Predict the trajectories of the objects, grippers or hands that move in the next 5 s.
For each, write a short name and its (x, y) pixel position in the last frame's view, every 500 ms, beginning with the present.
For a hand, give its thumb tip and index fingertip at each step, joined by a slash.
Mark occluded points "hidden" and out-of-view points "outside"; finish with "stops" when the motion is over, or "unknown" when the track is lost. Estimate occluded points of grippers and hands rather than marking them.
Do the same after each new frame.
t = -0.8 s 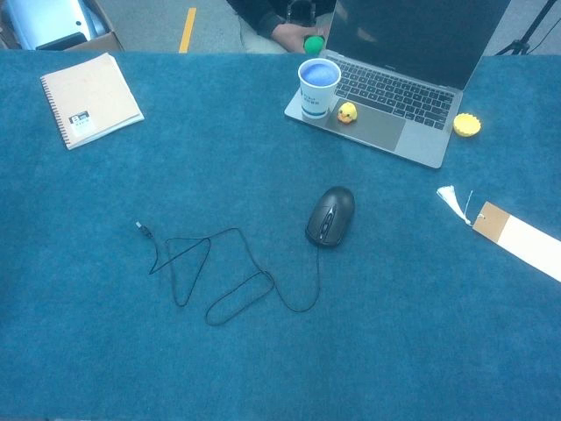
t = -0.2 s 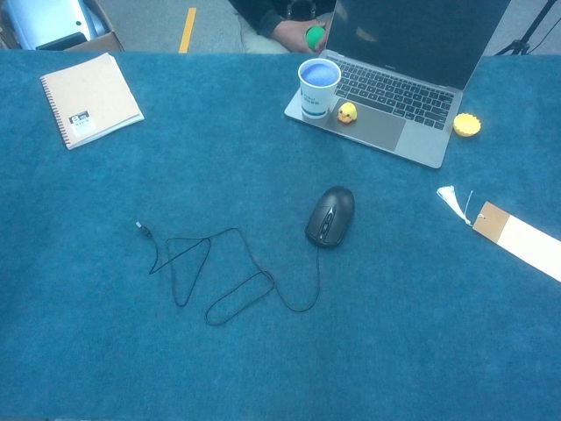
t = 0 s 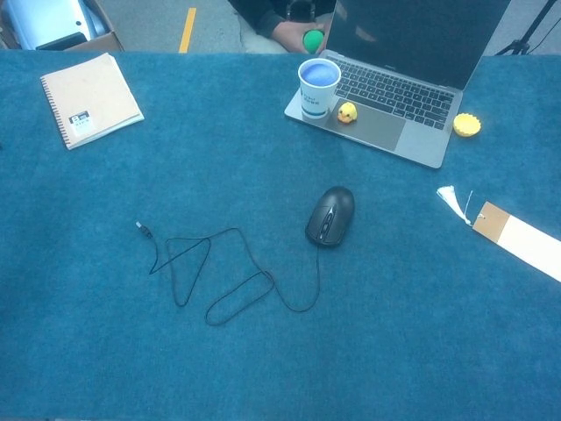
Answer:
black USB plug of mouse cable: (144, 230) (144, 230) (144, 230) (144, 230) (144, 230) (143, 229) (143, 229) (143, 229) (144, 228) (134, 208) (106, 167)
small green ball: (314, 40) (313, 42) (321, 37) (326, 33) (329, 32) (325, 41) (327, 36) stops
robot hand: outside (106, 232)/(129, 210) (119, 239)/(140, 222) (138, 240)/(158, 224) (145, 235)/(163, 219) (137, 232)/(153, 218) (139, 235)/(149, 224) (142, 236)/(148, 228) (146, 234)/(149, 228) (139, 214)/(141, 208) (116, 175)/(116, 168)

